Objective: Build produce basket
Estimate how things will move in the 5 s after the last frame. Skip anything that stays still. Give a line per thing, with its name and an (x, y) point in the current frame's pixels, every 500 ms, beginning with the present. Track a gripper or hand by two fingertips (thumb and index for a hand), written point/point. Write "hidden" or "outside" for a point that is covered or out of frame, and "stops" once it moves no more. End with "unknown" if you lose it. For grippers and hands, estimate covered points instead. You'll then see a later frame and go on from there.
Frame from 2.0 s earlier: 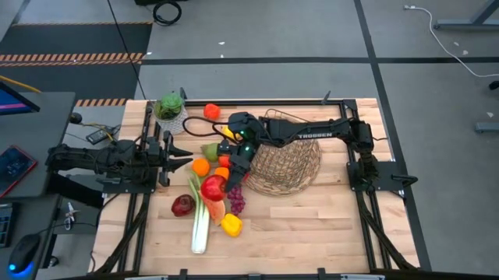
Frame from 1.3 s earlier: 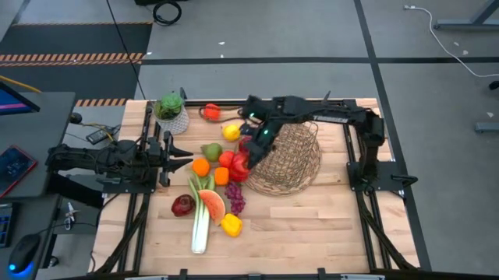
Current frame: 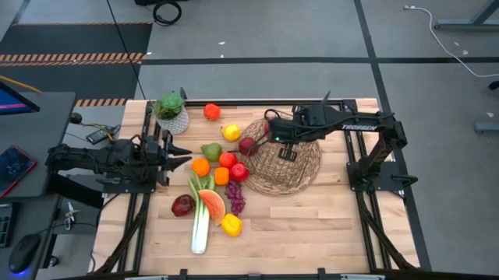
red pomegranate: (274, 129) (277, 131) (278, 136) (280, 141) (288, 143) (294, 144) stops
robot's left gripper: (193, 152)/(192, 157) (189, 150)/(189, 155) (190, 150)/(189, 156) (190, 150)/(190, 156) (190, 151)/(190, 156) (191, 151)/(190, 156) (191, 152)/(191, 157) (192, 153)/(192, 158) (190, 157)/(189, 162) (189, 163)/(188, 169) (189, 164)/(188, 170)
robot's right gripper: (287, 133)/(287, 133) (288, 135)/(288, 135) (293, 141)/(293, 141) (290, 141)/(290, 141) (297, 145)/(298, 144) (302, 145)/(302, 144) (292, 143)/(295, 137) (260, 152)/(263, 147) (232, 168)/(234, 162) (221, 198)/(221, 191) (224, 206)/(225, 199)

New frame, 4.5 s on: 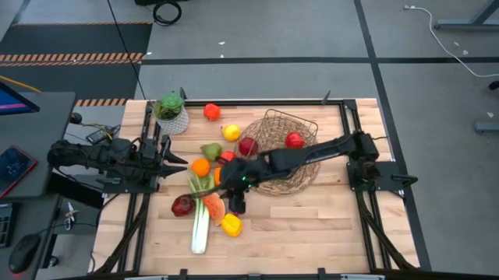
yellow bell pepper: (232, 225) (232, 225) (232, 225) (232, 225) (232, 225) (232, 225) (232, 224) (232, 223) (232, 222) (234, 214) (236, 206)
robot's right gripper: (221, 198)/(221, 191) (224, 206)/(225, 199) (226, 228)/(226, 220) (234, 225)/(234, 217) (228, 232)/(227, 219) (228, 237)/(227, 214) (229, 234)/(230, 211) (236, 233)/(236, 212) (235, 233)/(235, 215) (237, 226)/(237, 209) (240, 212)/(240, 192)

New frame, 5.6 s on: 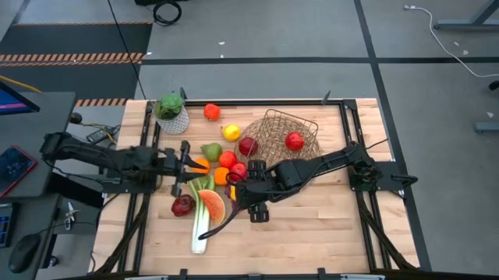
yellow bell pepper: (242, 192) (243, 184) (255, 176) (265, 174) (259, 182) (257, 185) (258, 181) (262, 180) (258, 180) stops
robot's left gripper: (209, 169)/(209, 175) (220, 170)/(220, 177) (220, 169)/(220, 176) (224, 165)/(223, 172) (225, 165)/(224, 172) (223, 168)/(222, 175) (230, 174)/(229, 180) (230, 174)/(229, 180) (231, 159)/(232, 173) (248, 163)/(249, 184) (250, 164)/(251, 186)
robot's right gripper: (247, 202)/(247, 182) (248, 195)/(248, 175) (256, 189)/(258, 170) (264, 185)/(266, 166) (255, 194)/(256, 174) (254, 195)/(256, 176) (255, 191)/(259, 172) (259, 186)/(264, 169) (256, 181)/(260, 169) stops

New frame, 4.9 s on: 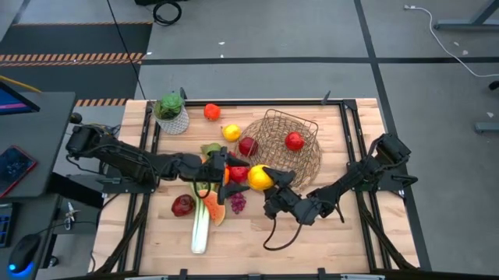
yellow bell pepper: (260, 177) (256, 175) (252, 177) (250, 176) (250, 174) (249, 171) (245, 169) (237, 178) (234, 185) stops
robot's left gripper: (250, 164)/(250, 187) (253, 165)/(253, 188) (253, 164)/(254, 187) (253, 166)/(253, 185) (253, 167)/(253, 185) (251, 162)/(252, 182) (248, 158)/(249, 180) (238, 170)/(238, 190) (238, 186)/(234, 193) (238, 189)/(236, 189) (237, 189)/(236, 188)
robot's right gripper: (258, 178)/(263, 167) (253, 177)/(258, 165) (248, 179)/(253, 166) (247, 179)/(251, 166) (246, 180)/(252, 164) (254, 183)/(262, 167) (254, 187)/(266, 168) (247, 199)/(251, 174) (249, 199)/(248, 176) (244, 191)/(245, 166) (241, 191)/(242, 166)

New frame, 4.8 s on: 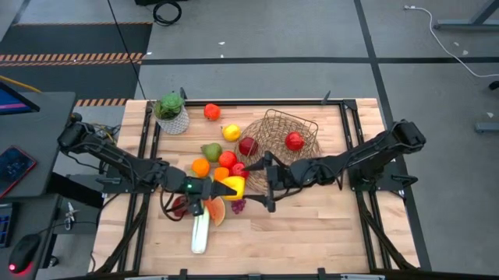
yellow bell pepper: (232, 187) (233, 186) (234, 184) (235, 183) (235, 182) (235, 182) (235, 178) (242, 170) (252, 159) (257, 147) hidden
robot's left gripper: (238, 190)/(235, 189) (238, 187)/(236, 186) (238, 187)/(236, 186) (238, 188)/(237, 186) (238, 187)/(237, 185) (239, 186)/(237, 186) (238, 182)/(236, 190) (230, 174)/(231, 185) (226, 165)/(231, 187) (205, 164)/(209, 185) (191, 160)/(193, 179)
robot's right gripper: (240, 192)/(241, 168) (245, 192)/(245, 167) (243, 195)/(242, 169) (238, 195)/(239, 169) (229, 193)/(229, 169) (229, 192)/(229, 172) (229, 192)/(229, 171) (233, 177)/(238, 157) (251, 163)/(262, 148) (255, 150)/(267, 137) (260, 142)/(270, 127)

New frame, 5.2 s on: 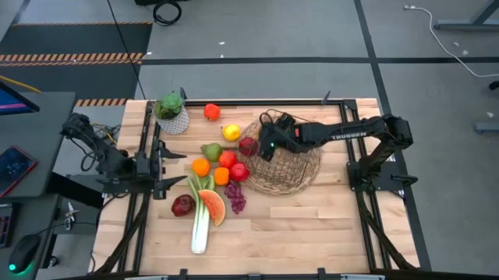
human hand: outside outside outside outside outside outside (443, 128)/(447, 134) (422, 60)/(425, 67) (426, 36)/(427, 44) outside outside
robot's left gripper: (186, 157)/(187, 176) (185, 155)/(185, 174) (186, 156)/(186, 175) (186, 156)/(186, 175) (186, 157)/(186, 175) (186, 157)/(186, 176) (191, 167)/(190, 184) (179, 191)/(180, 207) (173, 196)/(176, 213) (178, 200)/(180, 216) (176, 203)/(176, 219)
robot's right gripper: (261, 139)/(270, 126) (270, 141)/(279, 129) (268, 143)/(275, 130) (270, 144)/(277, 129) (268, 140)/(277, 123) (248, 133)/(258, 115) (255, 146)/(263, 126) (259, 154)/(267, 133) (258, 154)/(266, 133) stops

